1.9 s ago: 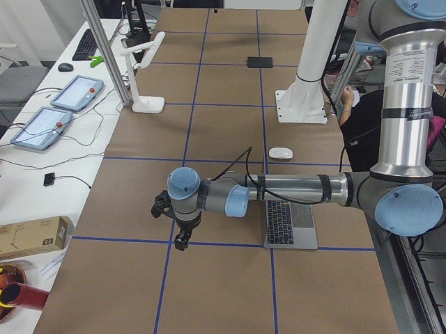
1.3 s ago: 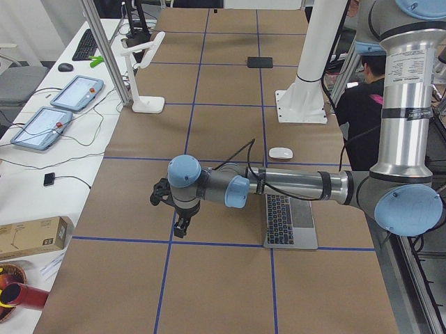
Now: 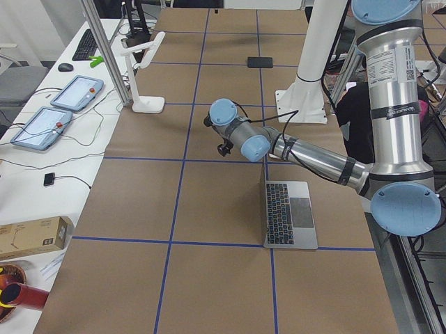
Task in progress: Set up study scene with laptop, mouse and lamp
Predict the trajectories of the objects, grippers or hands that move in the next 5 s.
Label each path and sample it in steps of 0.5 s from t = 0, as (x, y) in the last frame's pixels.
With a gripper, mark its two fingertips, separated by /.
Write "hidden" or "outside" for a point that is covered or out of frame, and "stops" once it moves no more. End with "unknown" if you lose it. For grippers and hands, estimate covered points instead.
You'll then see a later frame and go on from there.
robot's left gripper: (229, 152)/(243, 137) (241, 153)/(257, 140) (251, 159)/(267, 146) (254, 162)/(271, 149) (256, 163)/(273, 151) (255, 167)/(273, 156) (255, 167)/(273, 158) (254, 167)/(273, 161) (252, 170)/(270, 166) (255, 172)/(270, 169) (259, 172)/(267, 171)

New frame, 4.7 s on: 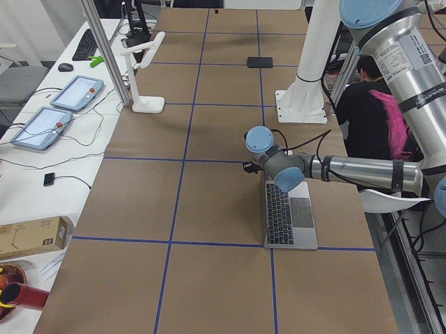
grey laptop: (289, 213) (289, 213) (289, 212) (289, 210) (280, 200) (270, 191) (249, 172) (231, 156) (218, 146) (205, 135) (201, 130)
robot's left gripper: (257, 172)/(269, 170) (260, 172)/(266, 171) (261, 171)/(262, 171) (259, 171)/(260, 171) (256, 165)/(257, 165) (245, 151)/(246, 151) (226, 129)/(227, 129) (211, 110)/(212, 110) (200, 100)/(201, 101) (195, 87)/(196, 88) (192, 85)/(193, 85)

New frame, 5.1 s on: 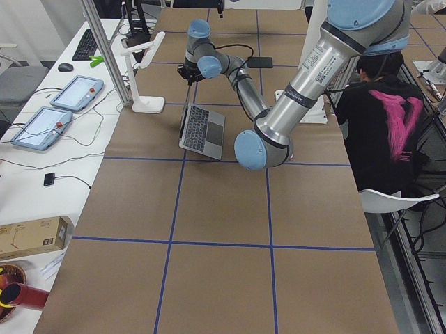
robot's left gripper: (190, 85)/(191, 85) (188, 86)/(189, 86) (189, 89)/(190, 89) (189, 85)/(190, 85) (189, 85)/(190, 85) (182, 82)/(192, 85) (181, 77)/(197, 81) (189, 95)/(207, 93) (189, 138)/(206, 129) (200, 165)/(211, 150) (211, 168)/(216, 150)
robot's right gripper: (222, 16)/(223, 10) (221, 15)/(222, 8) (221, 11)/(222, 5) (222, 11)/(222, 5) (222, 11)/(222, 5) (221, 11)/(222, 5) (221, 11)/(222, 5) (221, 10)/(221, 4) (224, 16)/(223, 11) (227, 32)/(225, 27) (231, 38)/(231, 33)

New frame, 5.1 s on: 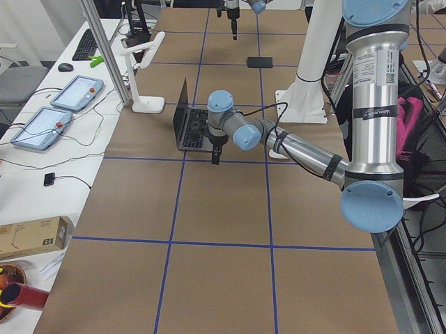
black mouse pad: (260, 63) (260, 63) (260, 63) (260, 63) (260, 63) (260, 63) (260, 63) (258, 62) (252, 60) (246, 57) (231, 54)
robot's left gripper: (215, 165)/(219, 147) (233, 151)/(234, 135) (248, 144)/(247, 129) (253, 143)/(253, 127) (255, 142)/(255, 127) (255, 143)/(255, 127) (255, 143)/(255, 127) (255, 143)/(255, 128) (255, 142)/(255, 127) (257, 146)/(257, 131) (262, 152)/(263, 138)
robot's right gripper: (235, 39)/(235, 35) (244, 47)/(244, 42) (250, 50)/(249, 45) (253, 54)/(252, 48) (256, 57)/(254, 51) (257, 58)/(256, 53) (259, 59)/(258, 56) (258, 58)/(258, 57) (256, 56)/(256, 55) (248, 50)/(248, 50) (231, 47)/(231, 47)

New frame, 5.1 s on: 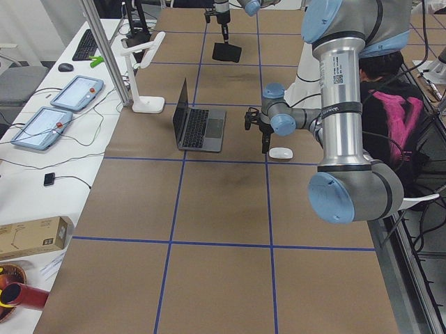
black mouse pad: (227, 53) (217, 56) (208, 60) (209, 70) (209, 79) stops
robot's left gripper: (264, 153)/(265, 139) (270, 154)/(271, 141) (275, 158)/(275, 144) (276, 157)/(276, 144) (277, 158)/(277, 145) (277, 158)/(277, 145) (279, 159)/(280, 146) stops
robot's right gripper: (227, 46)/(227, 45) (214, 48)/(214, 48) (208, 52)/(208, 51) (208, 52)/(207, 51) (208, 53)/(207, 51) (207, 54)/(205, 47) stops

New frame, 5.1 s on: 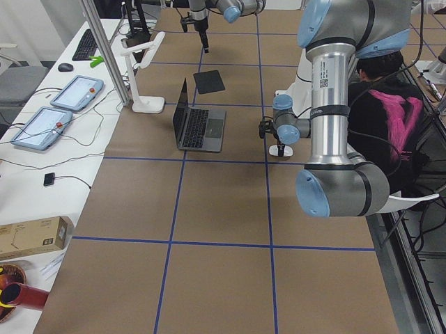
white computer mouse: (281, 150) (279, 145) (278, 139) (271, 128) (254, 110) (238, 101) (231, 90) (224, 80) (216, 77) (209, 78) (207, 82)
robot's left gripper: (281, 156)/(281, 147) (282, 152)/(282, 142) (280, 146)/(280, 137) (273, 136)/(273, 126) (253, 114)/(254, 106) (237, 107)/(239, 98) (231, 95)/(232, 88) (225, 84)/(226, 76) (216, 81)/(217, 74) (210, 84)/(210, 76) (207, 88)/(208, 80)
robot's right gripper: (207, 53)/(204, 44) (207, 53)/(204, 44) (207, 52)/(204, 43) (207, 52)/(204, 43) (206, 51)/(204, 42) (205, 47)/(202, 39) (204, 42)/(200, 33) (203, 41)/(200, 32) (201, 36)/(197, 28) (200, 32)/(196, 24) (200, 32)/(197, 24)

